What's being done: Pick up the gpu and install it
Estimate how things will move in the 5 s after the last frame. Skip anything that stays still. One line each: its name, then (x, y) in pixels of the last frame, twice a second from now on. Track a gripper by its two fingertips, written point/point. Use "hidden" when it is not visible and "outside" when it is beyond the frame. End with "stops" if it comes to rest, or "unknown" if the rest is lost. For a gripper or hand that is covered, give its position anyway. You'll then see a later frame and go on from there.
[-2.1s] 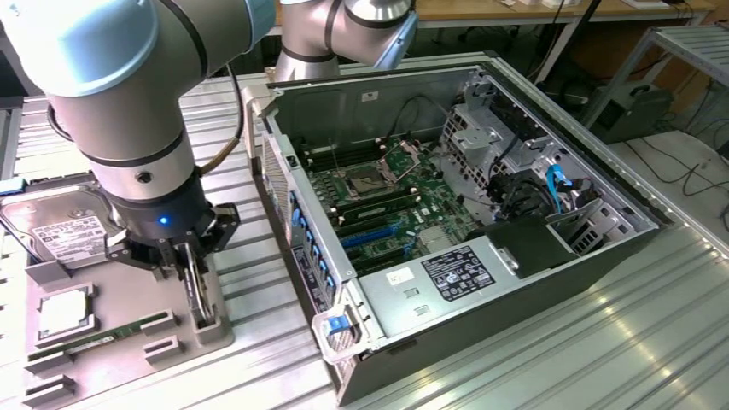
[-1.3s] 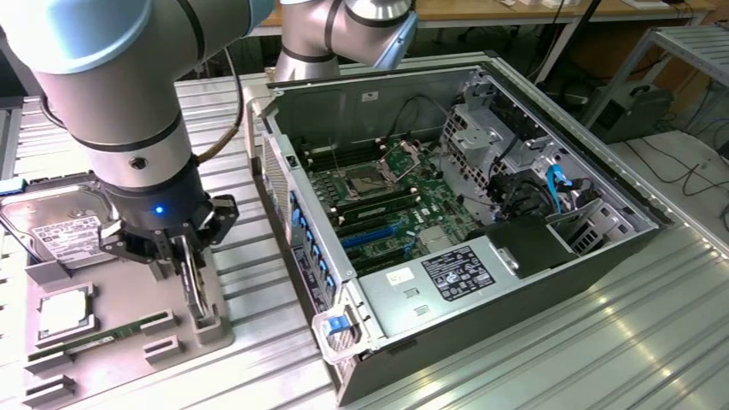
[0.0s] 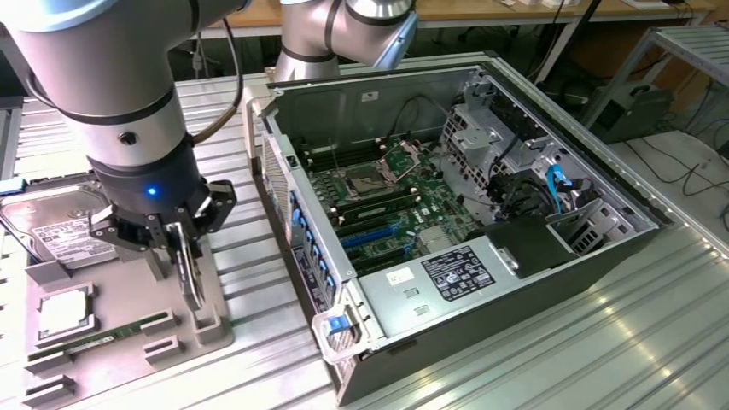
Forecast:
graphics card: (189, 271) (187, 268) (186, 264) (185, 262) (184, 260) (183, 257) (181, 253) (179, 248) (177, 244) (175, 239) (173, 234)
gripper: (196, 252)/(179, 257) (195, 249)/(178, 254) (194, 246)/(176, 251) (193, 244)/(176, 249) (193, 245)/(175, 249) (192, 241)/(174, 246) (190, 237)/(172, 242) (189, 233)/(170, 238) (187, 228)/(168, 233) (185, 223)/(166, 228) (184, 219)/(164, 224)

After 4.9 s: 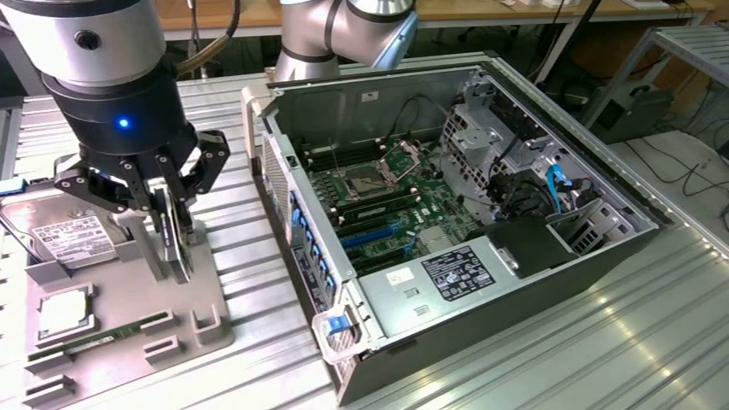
graphics card: (173, 235) (172, 232) (170, 228) (169, 225) (168, 221) (166, 216) (166, 213) (158, 194) (147, 164) (206, 152) (273, 143)
gripper: (184, 219)/(164, 224) (183, 217)/(164, 222) (182, 214)/(162, 219) (182, 212)/(162, 217) (180, 208)/(160, 213) (179, 204)/(158, 209) (178, 200)/(157, 205) (177, 197)/(155, 202) (166, 170)/(143, 175) (199, 149)/(176, 153) (264, 139)/(243, 143)

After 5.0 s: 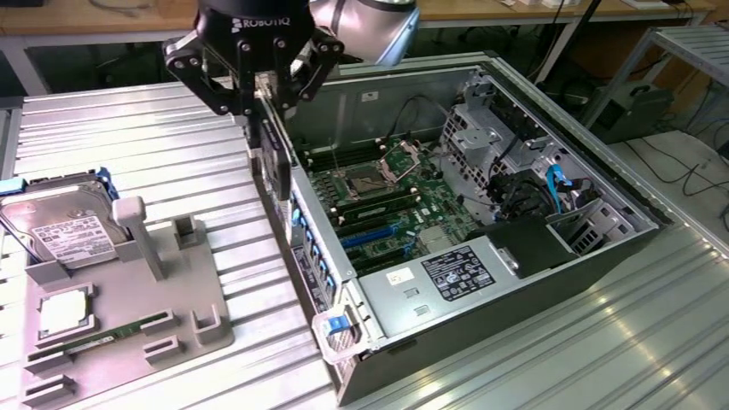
graphics card: (273, 143) (301, 140) (322, 137) (333, 136) (344, 134) (355, 133) (367, 132) (378, 131) (388, 128) (396, 126) (407, 124)
gripper: (264, 139)/(243, 143) (309, 132)/(290, 135) (319, 130)/(301, 134) (330, 129)/(312, 132) (339, 127)/(322, 131) (349, 126)/(333, 129) (360, 124)/(344, 127) (370, 123)/(354, 126) (380, 121)/(364, 124) (389, 120)/(374, 123) (398, 118)/(383, 121)

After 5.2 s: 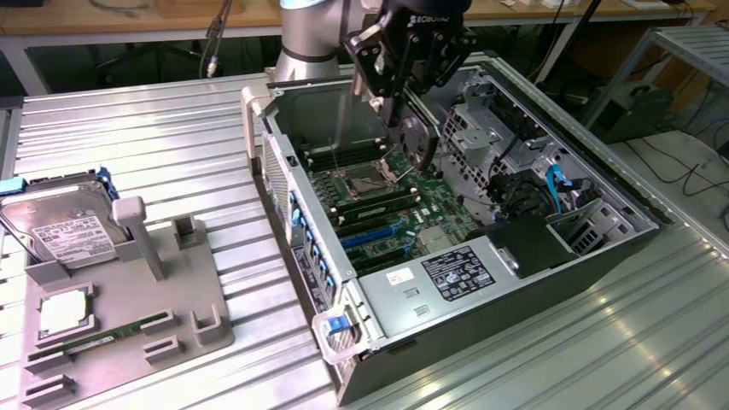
graphics card: (411, 123) (420, 122) (428, 120) (437, 119) (445, 117) (455, 114) (463, 112) (467, 111) stops
gripper: (403, 118)/(388, 121) (413, 116)/(398, 119) (421, 115)/(407, 117) (430, 113)/(417, 116) (439, 112)/(425, 115) (446, 110)/(433, 113) (456, 109)/(443, 112) (467, 107)/(454, 110) stops

